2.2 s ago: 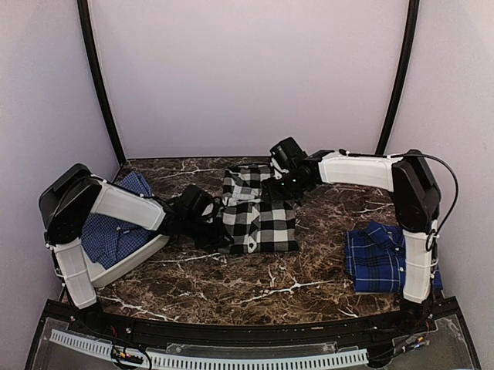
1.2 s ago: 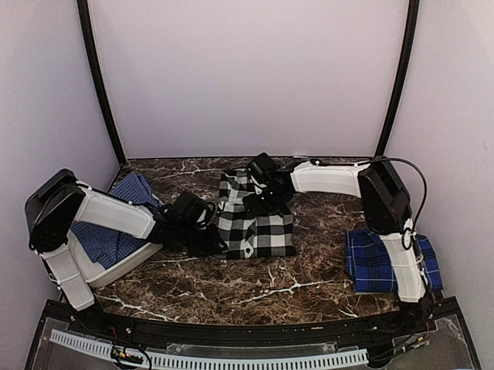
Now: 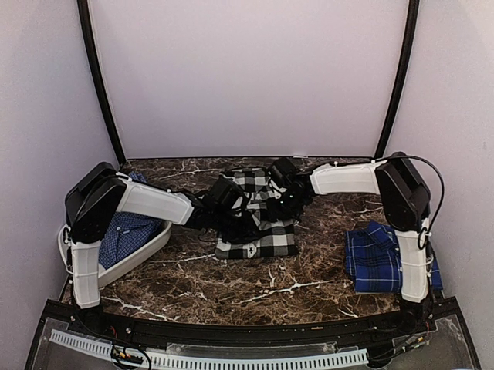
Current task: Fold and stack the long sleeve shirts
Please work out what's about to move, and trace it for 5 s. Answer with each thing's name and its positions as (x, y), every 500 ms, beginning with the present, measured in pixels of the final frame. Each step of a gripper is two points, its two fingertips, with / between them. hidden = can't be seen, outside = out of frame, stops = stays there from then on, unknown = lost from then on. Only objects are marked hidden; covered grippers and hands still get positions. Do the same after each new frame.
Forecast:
black and white checked shirt: (255, 215) (254, 215) (253, 215) (254, 215) (254, 215) (254, 215) (254, 215) (254, 215) (251, 218) (247, 224) (247, 224)
robot's left gripper: (256, 239)/(262, 236) (233, 231)/(239, 228) (210, 262)/(217, 260) (209, 258)/(216, 256) (213, 262)/(219, 260) (213, 263)/(220, 261) (217, 261)/(222, 259) (220, 260)/(220, 260) (218, 259)/(218, 259) (212, 267)/(212, 267) (212, 268)/(212, 268)
robot's right gripper: (268, 219)/(282, 216) (272, 233)/(284, 230) (282, 256)/(293, 255) (292, 261)/(302, 261) (291, 257)/(299, 258) (291, 257)/(298, 258) (292, 257)/(297, 258) (294, 257)/(294, 257) (295, 260)/(296, 260) (290, 273)/(298, 273) (285, 269)/(293, 269)

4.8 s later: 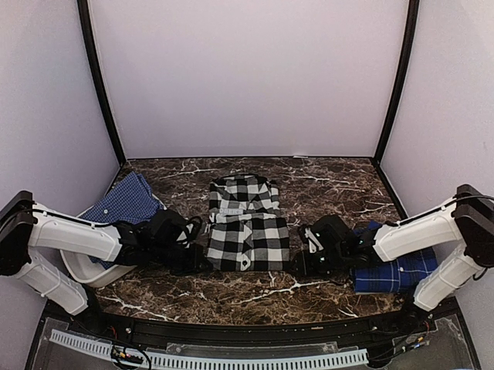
black and white checked shirt: (247, 224) (247, 224) (247, 224) (247, 224) (247, 224) (247, 224) (247, 224) (247, 224) (242, 226) (248, 225) (261, 234)
robot's left gripper: (212, 268)/(212, 268) (212, 268)/(212, 268) (215, 266)/(215, 266) (213, 265)/(213, 264) (213, 265)/(213, 265) (212, 267)/(213, 267) (212, 267)/(213, 267) (211, 268)/(211, 268) (202, 265)/(202, 265) (206, 195)/(207, 194) (222, 191)/(222, 191)
robot's right gripper: (287, 270)/(296, 270) (287, 269)/(292, 269) (286, 265)/(287, 265) (286, 260)/(288, 260) (284, 268)/(291, 267) (282, 267)/(292, 265) (281, 269)/(288, 268) (285, 271)/(285, 271) (282, 256)/(283, 256) (274, 181)/(275, 181) (271, 188)/(272, 188)

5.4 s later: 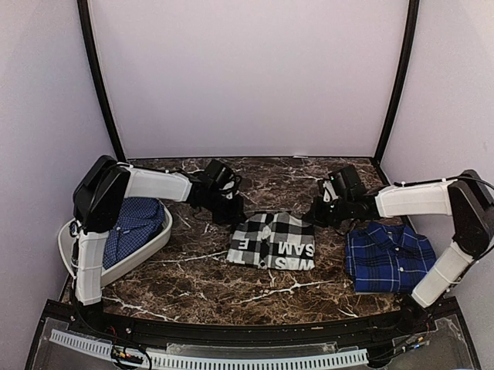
robot's left gripper: (245, 220)/(245, 220) (229, 222)/(230, 222) (217, 226)/(225, 223) (209, 202)/(222, 199) (243, 223)/(252, 221) (247, 221)/(255, 220) (244, 215)/(251, 214) (244, 216)/(251, 215) (247, 207)/(255, 206) (242, 204)/(250, 203) (220, 239)/(230, 235)
robot's right gripper: (304, 218)/(304, 218) (303, 218)/(303, 218) (295, 210)/(304, 213) (273, 207)/(287, 206) (270, 220)/(284, 218) (280, 217)/(293, 218) (266, 220)/(282, 217) (263, 248)/(280, 243) (283, 240)/(295, 239) (298, 262)/(308, 261) (298, 240)/(311, 241)

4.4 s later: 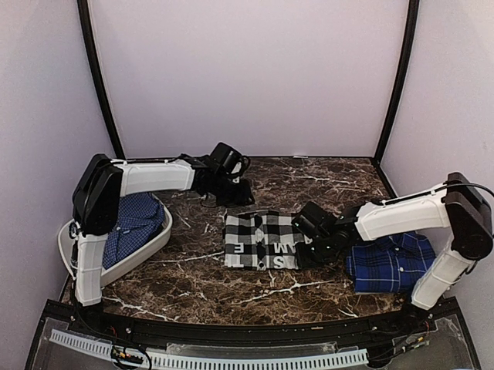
black and white checked shirt: (265, 240) (265, 240) (266, 240) (266, 240) (266, 240) (266, 239) (250, 234) (231, 228) (216, 206) (231, 206) (235, 207)
robot's left gripper: (245, 203)/(253, 202) (221, 234)/(232, 231) (222, 245)/(232, 241) (220, 249)/(231, 245) (226, 249)/(234, 246) (233, 247)/(234, 246) (216, 230)/(217, 230) (199, 216)/(200, 216) (218, 182)/(219, 181) (247, 193)/(248, 193) (247, 197)/(248, 197)
robot's right gripper: (298, 263)/(307, 262) (298, 243)/(311, 243) (299, 233)/(311, 234) (302, 244)/(310, 244) (300, 244)/(308, 244) (300, 244)/(308, 244) (290, 231)/(300, 232) (257, 233)/(261, 234) (223, 233)/(227, 234) (219, 223)/(223, 226) (231, 220)/(236, 224)

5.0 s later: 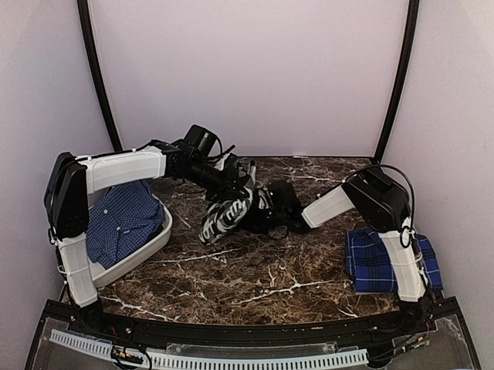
black and white checked shirt: (235, 207) (239, 217) (244, 226) (247, 229) (247, 226) (248, 224) (247, 224) (244, 222) (232, 218) (223, 216) (222, 216)
robot's left gripper: (247, 197)/(248, 197) (251, 198)/(252, 198) (276, 231)/(291, 224) (214, 208)/(227, 201) (220, 223)/(230, 219) (221, 231)/(232, 227) (224, 217)/(233, 213) (223, 213)/(231, 209) (206, 198)/(214, 195) (218, 192)/(228, 189) (228, 219)/(236, 216)
robot's right gripper: (233, 220)/(237, 224) (261, 209)/(268, 216) (288, 189)/(301, 199) (278, 219)/(291, 223) (281, 224)/(286, 225) (274, 208)/(281, 210) (265, 206)/(274, 207) (270, 228)/(277, 229) (247, 225)/(255, 226) (254, 194)/(267, 196) (309, 211)/(325, 212)

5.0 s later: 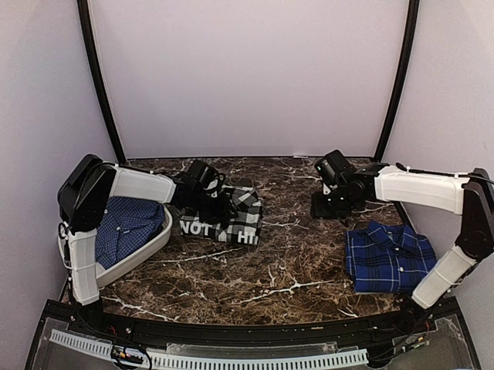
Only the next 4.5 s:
blue plaid shirt: (391, 257) (391, 257) (391, 257) (373, 244) (335, 218) (315, 208) stops
folded grey shirt: (391, 264) (391, 264) (391, 264) (373, 251) (336, 226) (317, 216) stops
robot's left gripper: (227, 219)/(236, 216) (226, 215)/(234, 211) (227, 200)/(235, 195) (227, 200)/(235, 195) (227, 200)/(235, 195) (223, 206)/(232, 202) (202, 199)/(211, 194) (189, 212)/(198, 208) (183, 226)/(193, 223) (183, 210)/(193, 207)
robot's right gripper: (311, 213)/(328, 213) (336, 224)/(366, 228) (383, 222)/(408, 243) (368, 236)/(386, 260) (327, 202)/(343, 225) (302, 189)/(316, 212) (282, 178)/(305, 196) (239, 199)/(266, 207) (237, 211)/(261, 217) (239, 215)/(259, 220)

